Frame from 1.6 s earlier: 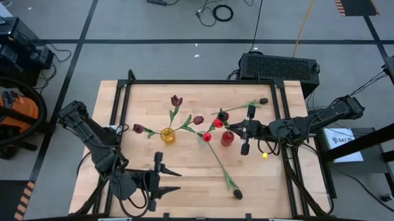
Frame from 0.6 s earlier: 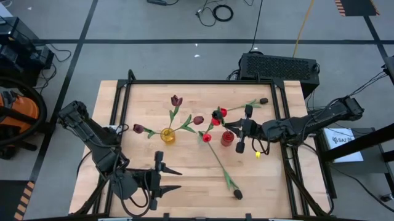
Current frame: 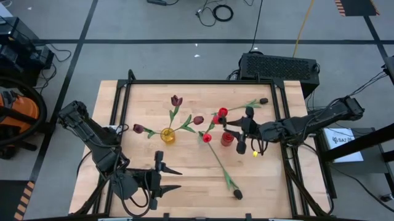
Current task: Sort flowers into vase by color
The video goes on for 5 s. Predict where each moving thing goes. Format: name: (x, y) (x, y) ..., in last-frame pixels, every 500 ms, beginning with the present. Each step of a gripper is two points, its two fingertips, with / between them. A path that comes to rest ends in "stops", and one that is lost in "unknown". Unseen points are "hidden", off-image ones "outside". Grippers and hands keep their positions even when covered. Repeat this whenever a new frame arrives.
black tulip: (224, 124) (231, 126) (238, 128) (242, 129) stops
robot's left gripper: (182, 174)/(181, 186) (183, 175)/(182, 186) (188, 170)/(187, 181) (190, 168)/(190, 179) (201, 176)/(199, 187) (219, 181)/(217, 190) (225, 186)/(222, 193) (229, 182)/(227, 187) (230, 174)/(226, 181) (228, 172)/(225, 177) (228, 174)/(228, 174)
robot's right gripper: (224, 129)/(225, 124) (231, 137)/(233, 125) (231, 135)/(234, 121) (232, 127)/(235, 112) (245, 125)/(248, 108) (254, 146)/(254, 130) (263, 158)/(261, 142) stops

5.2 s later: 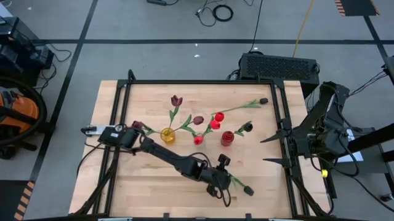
black tulip: (233, 179) (238, 199) (241, 206) (242, 193) (243, 183) (244, 182) (241, 163) (234, 144) (228, 128) (226, 125) (224, 131)
robot's left gripper: (230, 175)/(230, 175) (238, 190)/(238, 190) (231, 213)/(230, 213) (235, 187)/(235, 188) (240, 179)/(240, 179) (240, 177)/(240, 178) (231, 156)/(233, 164) (202, 167)/(206, 178) (198, 173)/(201, 185) stops
robot's right gripper: (263, 159)/(261, 143) (263, 159)/(261, 143) (259, 164)/(256, 148) (245, 180)/(243, 163) (236, 180)/(235, 163) (234, 175)/(233, 167) (232, 159)/(232, 158) (231, 145)/(231, 145) (227, 130)/(227, 130) stops

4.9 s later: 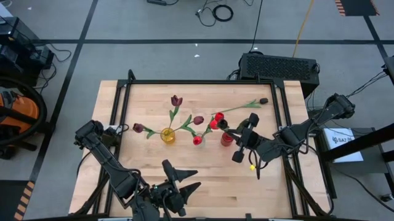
black tulip: (225, 128) (223, 142) (220, 157) (215, 162) (214, 155) (214, 149) (215, 144) stops
robot's right gripper: (225, 130)/(225, 130) (226, 138)/(226, 138) (226, 146)/(226, 146) (219, 149)/(219, 149) (219, 146)/(219, 146) (219, 142)/(219, 142) (219, 139)/(219, 139) (220, 136)/(221, 135) (219, 141)/(222, 136) (222, 142)/(226, 133) (218, 144)/(221, 136)

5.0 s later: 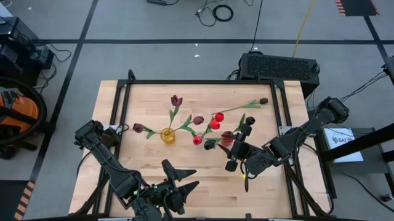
black tulip: (243, 125) (243, 125) (243, 124) (242, 124) (242, 123) (242, 123) (242, 124) (243, 125) (242, 124) (230, 116) (230, 116)
black tulip: (215, 142) (217, 140) (219, 138) (222, 136) (226, 134) (229, 132) stops
robot's left gripper: (196, 171)/(199, 182) (196, 171)/(199, 182) (196, 171)/(199, 182) (196, 171)/(199, 182) (196, 171)/(199, 182) (196, 171)/(199, 181) (196, 171)/(199, 181) (196, 173)/(198, 183) (178, 146)/(183, 158) (166, 141)/(171, 153) (164, 142)/(170, 153)
robot's right gripper: (218, 144)/(221, 136) (218, 140)/(219, 139) (222, 137)/(222, 137) (226, 135)/(226, 135) (227, 138)/(228, 138) (229, 148)/(232, 140) (244, 153)/(246, 143) (258, 122)/(263, 116) (263, 116)/(266, 111) (259, 113)/(261, 109) (249, 100)/(252, 97)

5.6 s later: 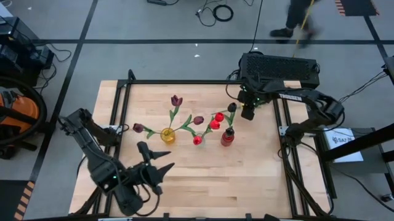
black tulip: (249, 105) (249, 105) (249, 105) (252, 105) (255, 100) (251, 93) (249, 102) (247, 117) (245, 132) (242, 145) (239, 153)
robot's left gripper: (171, 151)/(174, 163) (177, 146)/(180, 157) (177, 147)/(180, 158) (177, 147)/(180, 158) (177, 147)/(180, 158) (180, 149)/(184, 160) (187, 143)/(192, 155) (214, 145)/(216, 157) (226, 151)/(228, 165) (234, 158)/(234, 171) (240, 157)/(240, 167)
robot's right gripper: (245, 109)/(246, 104) (244, 108)/(245, 102) (244, 110)/(245, 105) (246, 108)/(246, 108) (248, 97)/(248, 97) (249, 88)/(249, 88) (248, 103)/(248, 103) (241, 125)/(241, 125) (242, 134)/(242, 134) (242, 146)/(242, 146) (239, 153)/(239, 153)

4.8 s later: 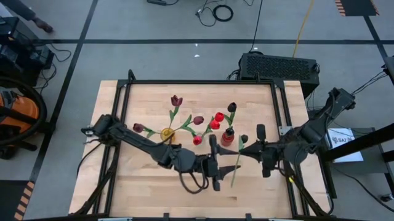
black tulip: (239, 151) (239, 155) (237, 158) (235, 162) (233, 165) (234, 151) (233, 142) (228, 143) (229, 142) (233, 144) (242, 146)
robot's left gripper: (239, 154)/(240, 167) (239, 159)/(239, 166) (240, 158)/(240, 163) (239, 163)/(239, 164) (233, 177)/(233, 177) (235, 170)/(235, 170) (232, 160)/(232, 160) (228, 162)/(228, 162) (228, 162)/(228, 162) (229, 164)/(228, 163) (228, 167)/(224, 164)
robot's right gripper: (240, 152)/(240, 152) (239, 154)/(239, 154) (239, 154)/(239, 154) (240, 158)/(239, 156) (247, 158)/(245, 148) (242, 165)/(239, 154) (237, 181)/(233, 169) (228, 180)/(225, 169) (227, 177)/(224, 169) (223, 169)/(223, 169) (224, 167)/(224, 167)

